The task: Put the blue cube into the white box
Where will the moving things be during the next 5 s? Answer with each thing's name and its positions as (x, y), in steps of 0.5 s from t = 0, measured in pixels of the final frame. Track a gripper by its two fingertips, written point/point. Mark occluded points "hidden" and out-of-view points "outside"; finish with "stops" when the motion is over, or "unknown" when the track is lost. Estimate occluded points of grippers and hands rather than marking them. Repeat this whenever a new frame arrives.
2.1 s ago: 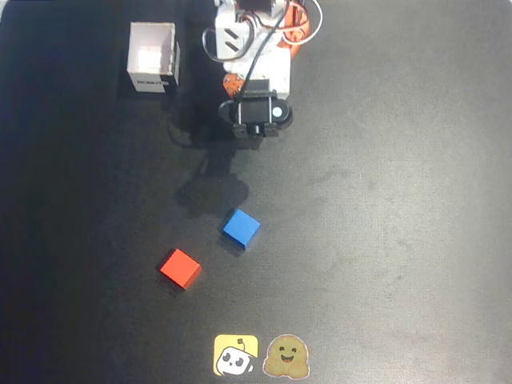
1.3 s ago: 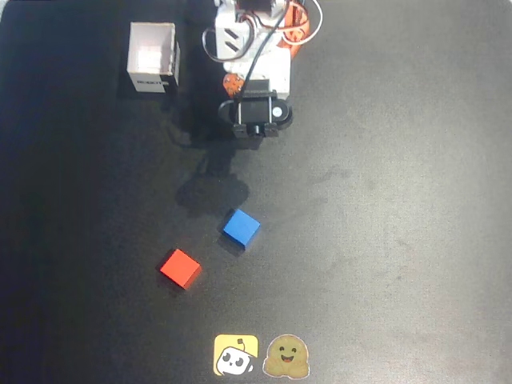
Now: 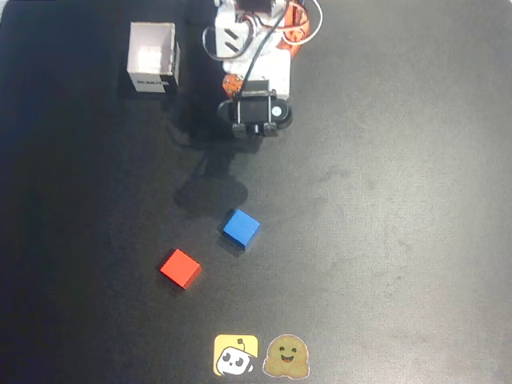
gripper: (260, 136)/(260, 136) (250, 157)/(250, 157) (227, 210)/(226, 210) (245, 231)/(243, 233) (248, 230)/(232, 247) (257, 228)/(235, 258) (260, 213)/(238, 247) (257, 208)/(234, 246) (254, 213)/(230, 251) (254, 223)/(235, 254) (253, 225)/(242, 240)

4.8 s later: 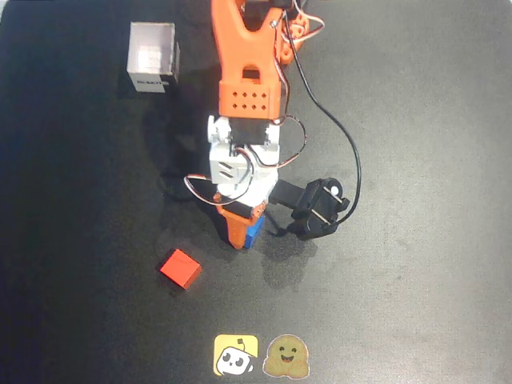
blue cube: (247, 228) (241, 220) (229, 211) (154, 155) hidden hidden hidden hidden (154, 41) (156, 51) (155, 58)
gripper: (254, 225)/(243, 241) (248, 217)/(237, 232) (236, 215)/(220, 228) (163, 167)/(139, 170) (124, 118)/(101, 111) (134, 71)/(113, 57) (148, 47)/(132, 31) (147, 56)/(133, 40) (153, 64)/(138, 48) (154, 70)/(130, 46) (146, 71)/(146, 71)

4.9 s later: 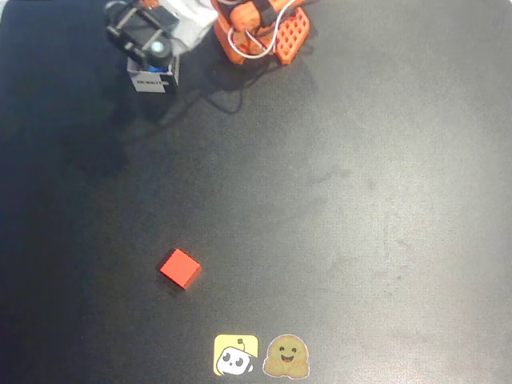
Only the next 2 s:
gripper: (147, 66)/(147, 66) (186, 126)/(186, 126) (256, 145)/(256, 145) (259, 134)/(259, 134) (259, 133)/(259, 133)

